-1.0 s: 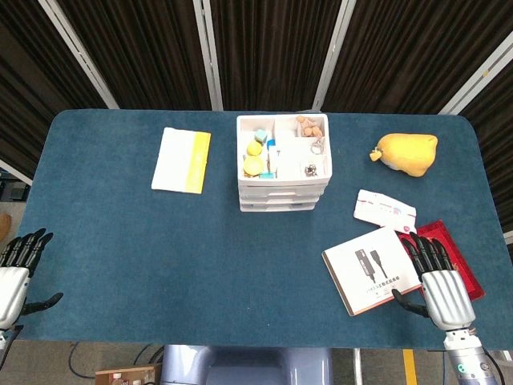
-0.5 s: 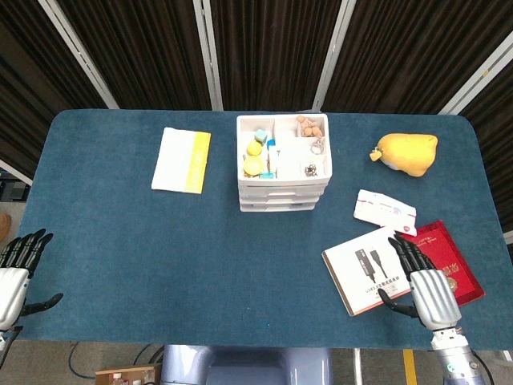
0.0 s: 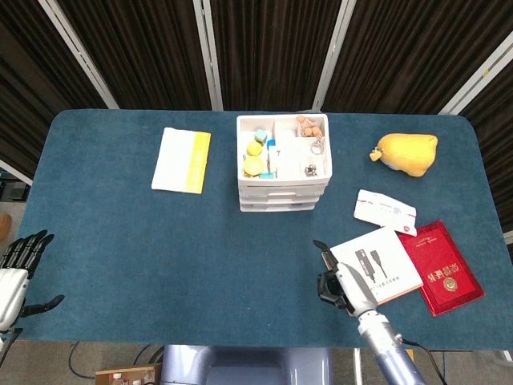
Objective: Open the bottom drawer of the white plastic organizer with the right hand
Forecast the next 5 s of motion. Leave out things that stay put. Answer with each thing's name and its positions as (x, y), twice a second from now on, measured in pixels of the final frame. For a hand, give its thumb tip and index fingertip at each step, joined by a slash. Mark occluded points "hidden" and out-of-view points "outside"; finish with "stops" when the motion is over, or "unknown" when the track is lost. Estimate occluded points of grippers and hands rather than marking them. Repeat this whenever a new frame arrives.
white plastic organizer: (283, 162) (283, 162) (283, 162) (283, 162) (283, 162) (280, 162) (276, 164) stops
clear plastic drawer: (277, 202) (277, 202) (277, 202) (277, 202) (277, 202) (274, 202) (270, 207) (267, 214) (267, 215) (267, 215) (262, 222)
right hand: (321, 278)/(313, 241) (275, 261)/(272, 230) (268, 241)/(270, 216) (269, 233)/(270, 210) (269, 227)/(267, 208) (265, 227)/(263, 210) (262, 233)/(258, 217) (256, 249)/(257, 227) (261, 250)/(263, 222) (275, 241)/(274, 215) (277, 247)/(268, 234)

